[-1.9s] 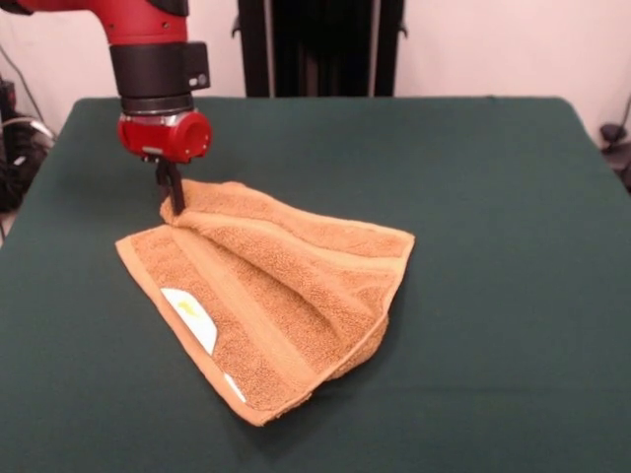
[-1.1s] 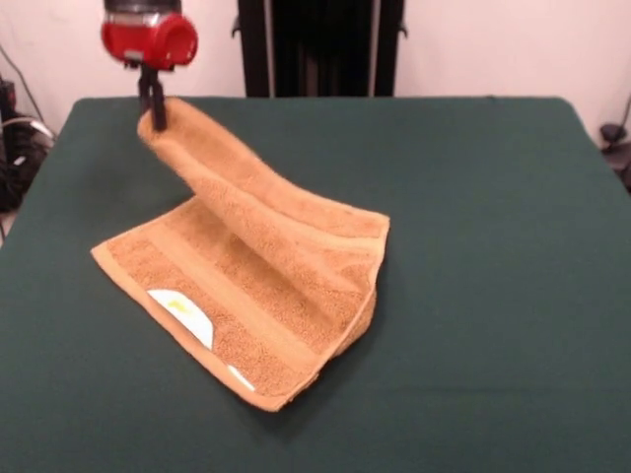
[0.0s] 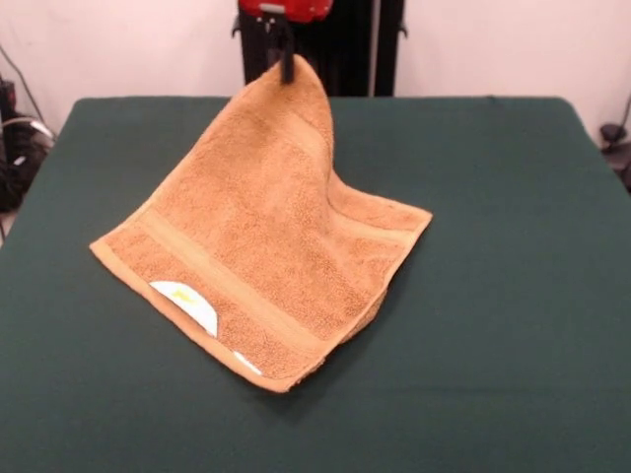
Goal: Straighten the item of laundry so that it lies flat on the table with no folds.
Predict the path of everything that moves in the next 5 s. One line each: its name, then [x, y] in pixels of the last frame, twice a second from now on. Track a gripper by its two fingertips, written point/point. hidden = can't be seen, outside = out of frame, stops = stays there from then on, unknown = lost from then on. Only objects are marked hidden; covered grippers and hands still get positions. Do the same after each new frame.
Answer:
orange towel: [267, 240] [272, 240] [268, 240] [227, 190] [231, 184] [234, 180] stops
robot gripper: [276, 77]/[287, 84] [300, 93]/[311, 100] [269, 91]/[280, 97] [185, 62]/[192, 67] [204, 65]/[223, 71] [218, 68]/[242, 75] [215, 66]/[238, 73] [187, 51]/[206, 58] outside outside [63, 6]/[86, 12]

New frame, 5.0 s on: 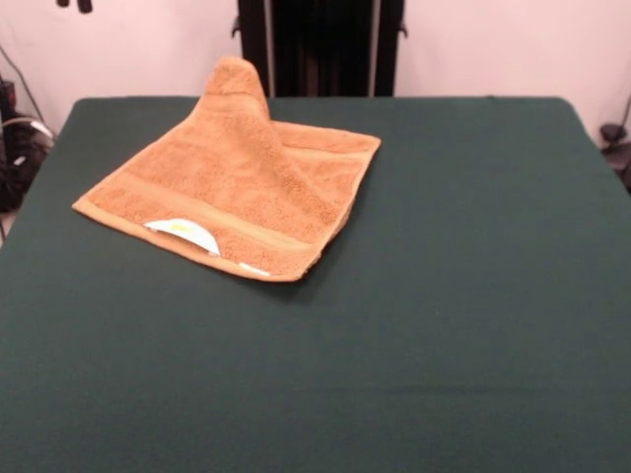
robot gripper: [63, 6]/[86, 12] [57, 40]/[90, 47] [58, 80]/[98, 87] [132, 137]/[180, 143] [227, 197]/[283, 201] [309, 244]/[365, 248] [284, 254]/[335, 261] [259, 252]/[308, 262] [250, 252]/[298, 262] [246, 261]/[293, 272] [245, 284]/[290, 294]

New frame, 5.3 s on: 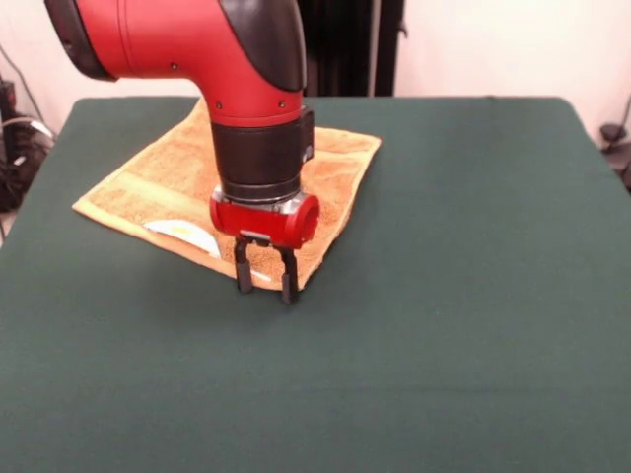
robot gripper: [246, 292]/[290, 303] [258, 282]/[305, 293] [273, 250]/[324, 263] [269, 235]/[321, 249] [263, 255]/[311, 270] [264, 274]/[309, 290] [269, 280]/[300, 291] [270, 282]/[286, 287] [267, 281]/[281, 286] [222, 269]/[249, 280] [188, 262]/[224, 278]

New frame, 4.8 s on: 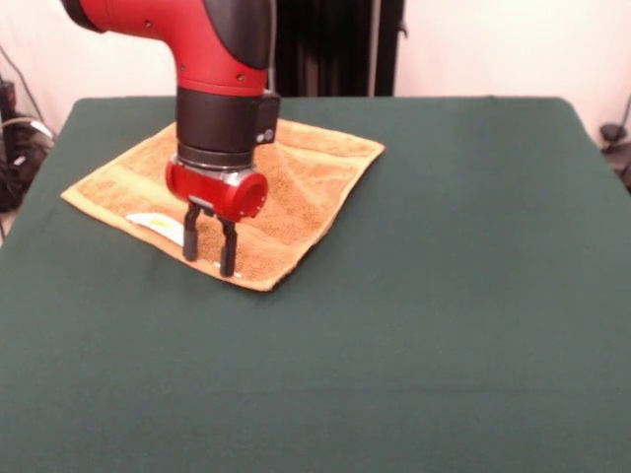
orange towel: [230, 184] [229, 185] [229, 185] [229, 184] [229, 184] [231, 186] [234, 191] [236, 201] [233, 221] [231, 239] [231, 253]
robot gripper: [190, 260]/[227, 276] [185, 263]/[222, 279] [184, 266]/[219, 281] [183, 270]/[197, 276] [183, 270]/[197, 276] [191, 269]/[205, 274] [211, 268]/[225, 274] [225, 278]/[240, 284] [215, 298]/[231, 304] [209, 309]/[231, 317] [193, 309]/[237, 323]

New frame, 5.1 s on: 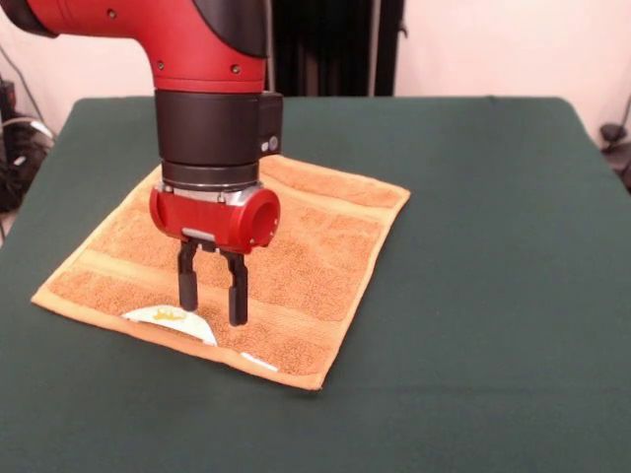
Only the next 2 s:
robot gripper: [189, 309]/[239, 324] [175, 299]/[225, 313] [94, 213]/[135, 224] [18, 143]/[45, 153] [32, 122]/[55, 132]

